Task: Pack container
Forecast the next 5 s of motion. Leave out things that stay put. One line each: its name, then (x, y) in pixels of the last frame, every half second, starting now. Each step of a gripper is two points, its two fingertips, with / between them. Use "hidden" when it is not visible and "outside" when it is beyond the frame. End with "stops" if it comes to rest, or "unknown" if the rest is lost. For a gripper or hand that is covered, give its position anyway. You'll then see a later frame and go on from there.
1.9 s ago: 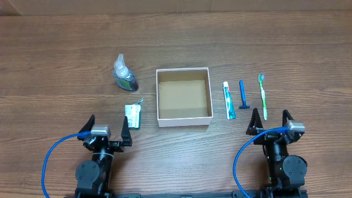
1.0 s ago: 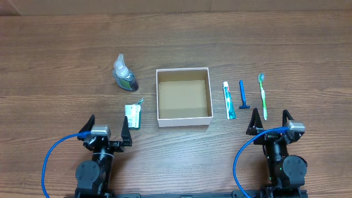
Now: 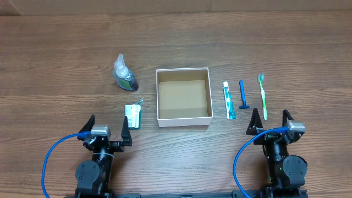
robot's left gripper: (95, 116)/(125, 118) (95, 116)/(125, 118) (95, 116)/(125, 118) (95, 116)/(125, 118) (95, 116)/(125, 118) (96, 116)/(126, 118) (115, 115)/(136, 119) (79, 104)/(111, 106) (80, 66)/(117, 61) (96, 56)/(128, 58) (108, 60)/(130, 62)

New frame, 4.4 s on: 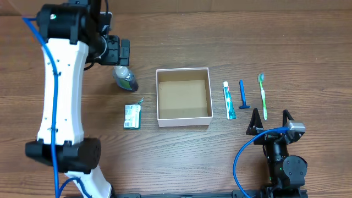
clear soap pump bottle: (125, 76) (125, 76) (125, 76) (125, 76) (124, 75) (123, 75) (123, 65) (139, 62) (160, 66) (173, 71) (170, 73)
robot's left gripper: (95, 59)/(127, 59) (105, 58)/(130, 60) (116, 63)/(132, 64) (117, 62)/(132, 63) (120, 68)/(129, 69) (119, 67)/(127, 68) (117, 56)/(125, 56) (135, 49)/(143, 49) (151, 50)/(159, 50) (169, 56)/(178, 56) (166, 59)/(174, 59)

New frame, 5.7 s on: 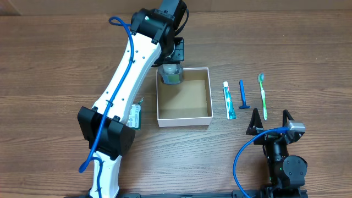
clear soap pump bottle: (171, 69) (168, 72) (168, 74) (167, 75) (167, 75) (167, 76) stops
robot's left gripper: (167, 59)/(175, 59) (165, 61)/(173, 60) (165, 63)/(173, 63) (164, 65)/(172, 64) (164, 64)/(172, 63) (161, 64)/(172, 64) (147, 53)/(160, 51) (127, 49)/(144, 45) (114, 71)/(139, 70) (114, 104)/(140, 105) (118, 108)/(144, 108)

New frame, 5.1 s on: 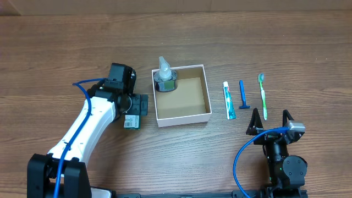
green and white packet: (133, 116) (131, 111) (130, 107) (132, 101) (160, 91) (167, 99) (168, 104) stops
robot's left gripper: (119, 106)/(144, 107) (122, 114)/(145, 116) (125, 116)/(138, 118) (123, 93)/(136, 94) (156, 88)/(170, 87) (164, 96)/(177, 94) (160, 99)/(178, 96) (157, 84)/(178, 80) (101, 77)/(132, 68) (68, 84)/(98, 71) (68, 84)/(98, 71)

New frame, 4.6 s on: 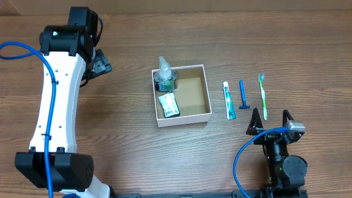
robot's right gripper: (256, 109)/(284, 111) (256, 109)/(284, 111) (248, 112)/(274, 110) (227, 128)/(241, 118) (230, 130)/(245, 116) (242, 91)/(269, 96) (242, 83)/(269, 87) (243, 81)/(261, 83) (239, 87)/(259, 89) (239, 92)/(254, 93) (239, 94)/(250, 95)

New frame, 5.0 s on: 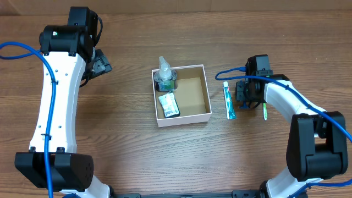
blue razor: (243, 95) (243, 95) (243, 95) (245, 91) (246, 87) (226, 72) (193, 86) (188, 102) (191, 104) stops
robot's right gripper: (238, 94)/(250, 95) (240, 96)/(250, 96) (241, 96)/(249, 96) (243, 97)/(247, 97) (246, 89)/(248, 90) (226, 75)/(228, 75) (188, 87)/(191, 87) (178, 94)/(196, 91) (234, 83)/(257, 85) (269, 82)/(291, 93) (255, 99)/(277, 105)

